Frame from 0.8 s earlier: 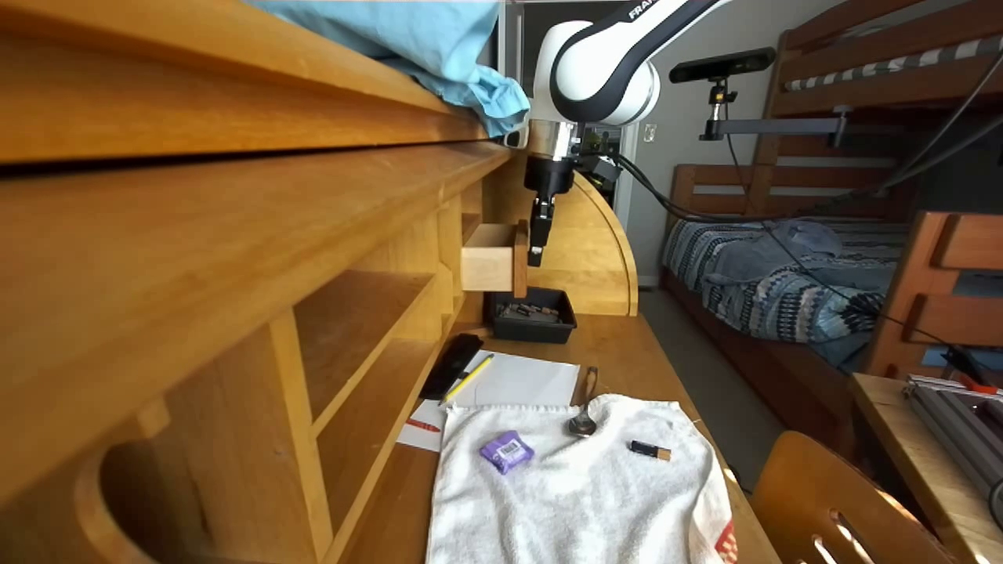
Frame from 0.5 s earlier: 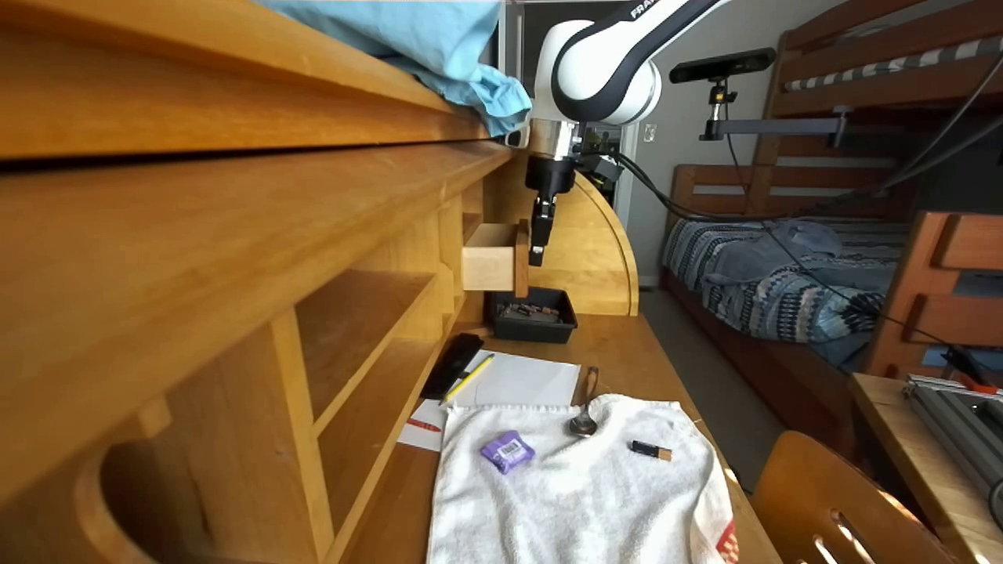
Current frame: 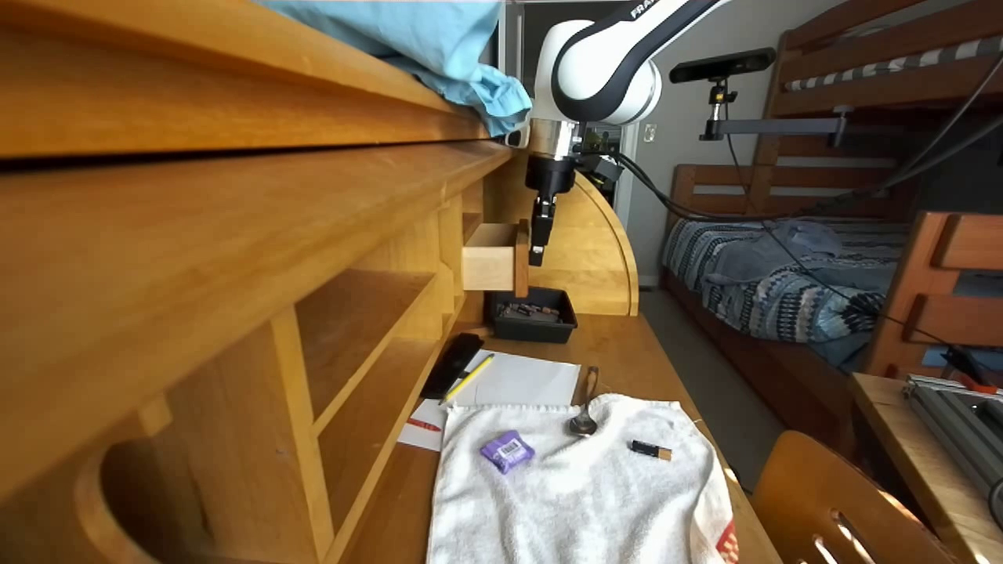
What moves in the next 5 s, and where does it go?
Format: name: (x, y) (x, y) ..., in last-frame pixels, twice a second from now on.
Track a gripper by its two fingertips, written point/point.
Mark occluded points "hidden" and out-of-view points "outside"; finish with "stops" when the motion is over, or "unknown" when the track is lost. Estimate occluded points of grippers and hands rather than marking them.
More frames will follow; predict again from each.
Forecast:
gripper: (537, 261)/(537, 265) (538, 255)/(536, 266) (542, 251)/(539, 264) (538, 249)/(534, 264) (528, 249)/(523, 266) (520, 248)/(514, 266) (517, 247)/(510, 266) (516, 247)/(509, 266) (530, 248)/(523, 264) (522, 249)/(514, 266) (516, 248)/(508, 265)

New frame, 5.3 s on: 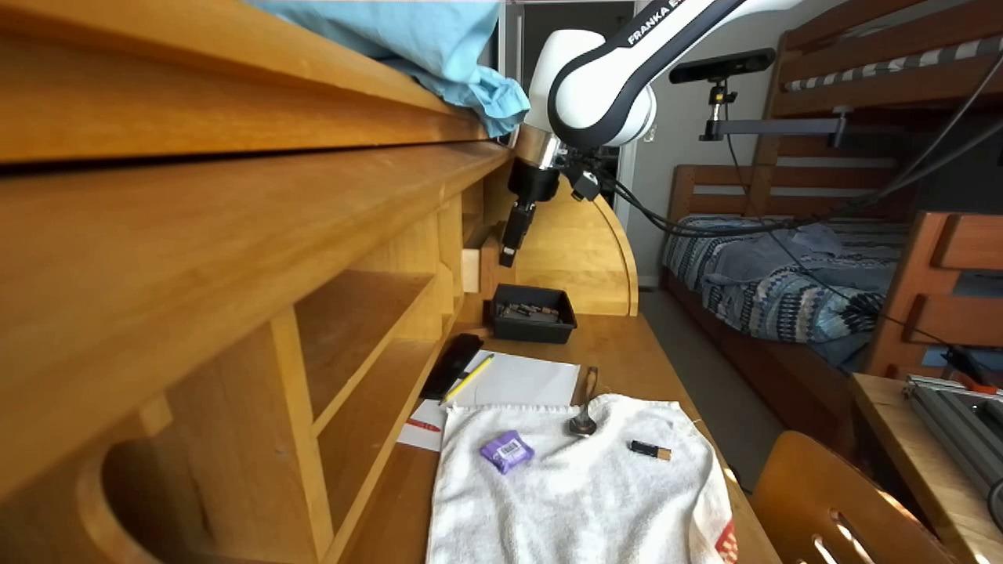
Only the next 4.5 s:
gripper: (515, 248)/(507, 265) (518, 249)/(509, 265) (510, 246)/(501, 264) (500, 246)/(490, 263) (503, 249)/(493, 264) (527, 253)/(520, 267) (544, 247)/(535, 265) stops

